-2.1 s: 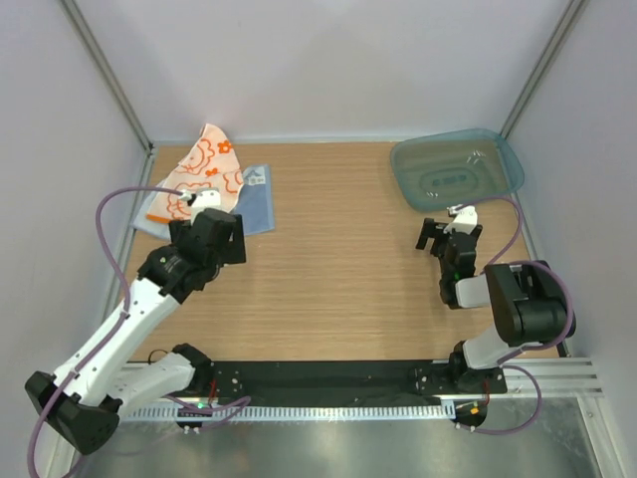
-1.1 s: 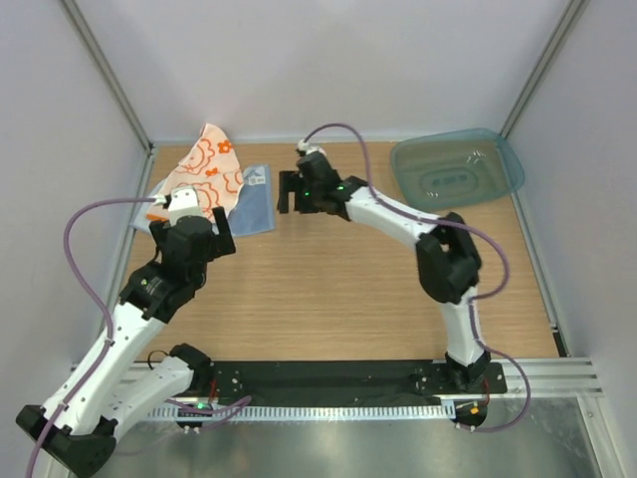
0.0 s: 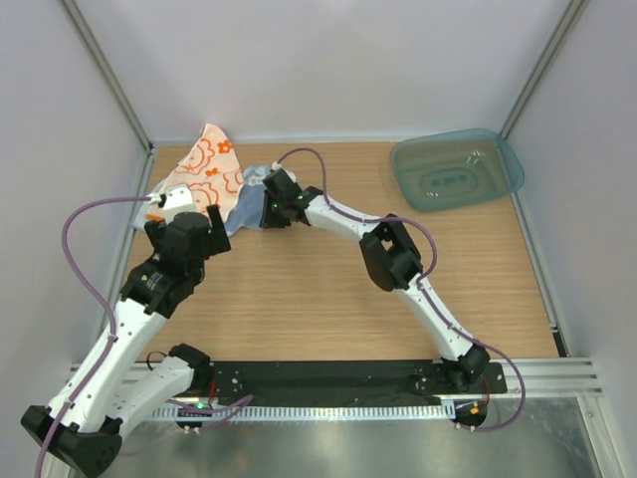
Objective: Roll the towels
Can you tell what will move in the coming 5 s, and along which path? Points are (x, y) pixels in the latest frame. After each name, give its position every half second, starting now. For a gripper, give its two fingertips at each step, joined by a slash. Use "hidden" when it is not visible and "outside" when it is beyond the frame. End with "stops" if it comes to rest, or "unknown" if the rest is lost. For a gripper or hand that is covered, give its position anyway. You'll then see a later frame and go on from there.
blue bear towel: (210, 205) (212, 207) (212, 209) (212, 209) (212, 210) (222, 215) (247, 227) (292, 253) (308, 265) (313, 268) (314, 268)
orange and white lion towel: (202, 183) (202, 183) (203, 184) (203, 184) (203, 184) (213, 189) (236, 199) (269, 214) (283, 227) (246, 207) (207, 200)
robot's left gripper: (177, 240)/(217, 230) (177, 240)/(216, 230) (180, 243)/(219, 234) (195, 224)/(232, 217) (194, 227)/(231, 218) (196, 224)/(233, 214) (196, 226)/(233, 216) (222, 204)/(254, 198) (242, 203)/(264, 199) (223, 174)/(223, 173) (171, 196)/(193, 174)
robot's right gripper: (260, 227)/(264, 227) (275, 227)/(275, 227) (338, 250)/(338, 250) (291, 239)/(318, 238) (253, 232)/(277, 233) (255, 236)/(255, 236) (297, 235)/(297, 235) (366, 292)/(366, 292) (381, 304)/(381, 304) (383, 307)/(383, 307) (374, 305)/(394, 302)

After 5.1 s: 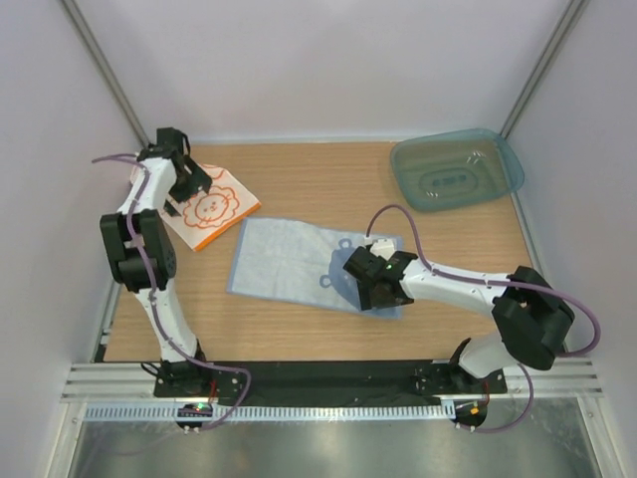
robot's left gripper: (181, 213)/(205, 192) (207, 229)/(234, 212) (221, 263)/(249, 247) (221, 297)/(248, 281) (223, 302)/(247, 288) (223, 296)/(247, 282) (229, 295)/(243, 286) (234, 291)/(238, 288) (234, 291)/(238, 289) (236, 291)/(236, 291) (233, 298)/(233, 298)
robot's right gripper: (372, 304)/(399, 300) (366, 265)/(398, 266) (378, 242)/(410, 248) (381, 243)/(403, 248) (382, 231)/(404, 235) (387, 220)/(418, 225) (396, 266)/(425, 272) (399, 282)/(422, 288) (394, 296)/(407, 299) (399, 298)/(399, 298) (404, 296)/(404, 296)

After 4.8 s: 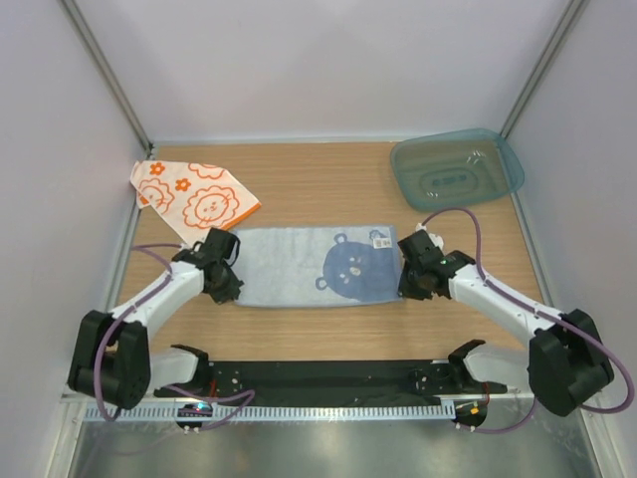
robot's left gripper: (235, 297)/(235, 297) (232, 301)/(232, 301) (232, 270)/(232, 270) (231, 258)/(232, 257) (214, 260)/(241, 244) (203, 274)/(233, 255) (212, 273)/(234, 259) (227, 268)/(227, 268) (217, 275)/(218, 275) (205, 290)/(225, 277) (202, 267)/(225, 255)
robot's right gripper: (403, 294)/(403, 294) (408, 298)/(408, 298) (403, 265)/(403, 265) (398, 253)/(398, 253) (386, 235)/(411, 241) (395, 233)/(421, 240) (383, 247)/(397, 250) (383, 258)/(393, 260) (385, 259)/(394, 261) (382, 263)/(406, 268) (399, 265)/(424, 273)

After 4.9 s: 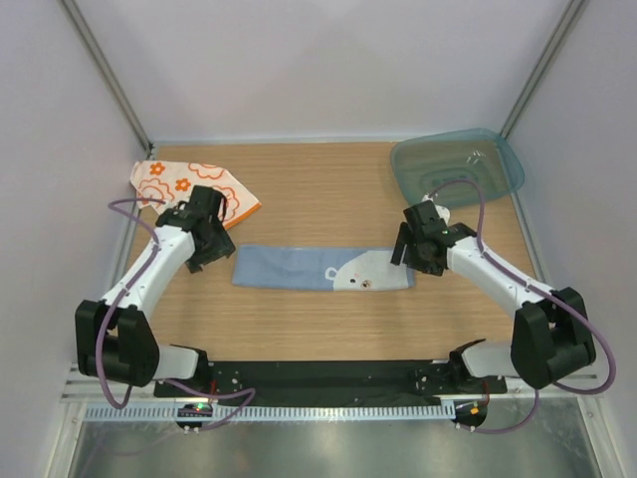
blue bear towel: (323, 268) (323, 268) (323, 268) (323, 268) (323, 268) (329, 268) (328, 268) (316, 268) (304, 268) (298, 268) (296, 268)
robot's right gripper: (398, 263)/(423, 270) (411, 290)/(426, 297) (408, 269)/(419, 277) (406, 278)/(417, 285) (409, 279)/(415, 283) (415, 281)/(415, 281) (424, 255)/(424, 255) (345, 236)/(345, 236) (297, 251)/(297, 251) (276, 259)/(276, 259) (267, 270)/(268, 270)

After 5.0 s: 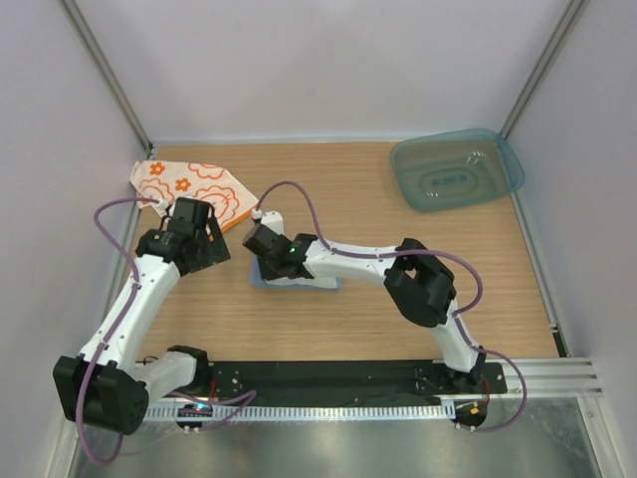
robot's left gripper: (191, 269)/(221, 257) (188, 268)/(219, 257) (201, 271)/(229, 260) (233, 261)/(259, 252) (252, 260)/(272, 254) (265, 259)/(267, 258) (258, 254)/(259, 254) (244, 255)/(264, 251) (246, 262)/(264, 257) (255, 278)/(272, 274) (257, 277)/(274, 274)
robot's right gripper: (265, 272)/(267, 271) (249, 276)/(271, 270) (328, 250)/(349, 251) (336, 275)/(352, 278) (334, 279)/(341, 281) (334, 281)/(335, 281) (336, 281)/(337, 281) (333, 278)/(348, 280) (333, 267)/(336, 268) (331, 258)/(331, 258) (339, 266)/(340, 266)

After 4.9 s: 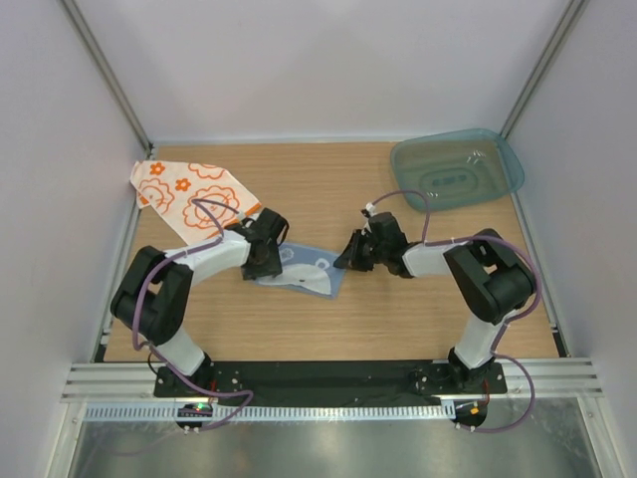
robot's left gripper: (256, 277)/(273, 274) (258, 277)/(276, 274) (258, 277)/(275, 274) (257, 275)/(274, 273) (250, 263)/(272, 262) (285, 258)/(319, 269) (329, 287)/(349, 298) (339, 294)/(359, 304) (319, 294)/(340, 305) (320, 293)/(338, 302) (328, 296)/(333, 299)
robot's right gripper: (337, 264)/(337, 264) (335, 266)/(338, 266) (328, 294)/(329, 294) (330, 295)/(331, 295) (341, 287)/(358, 287) (368, 273)/(395, 276) (388, 276)/(421, 283) (408, 271)/(440, 281) (400, 256)/(432, 268) (398, 252)/(429, 265) (396, 261)/(423, 271)

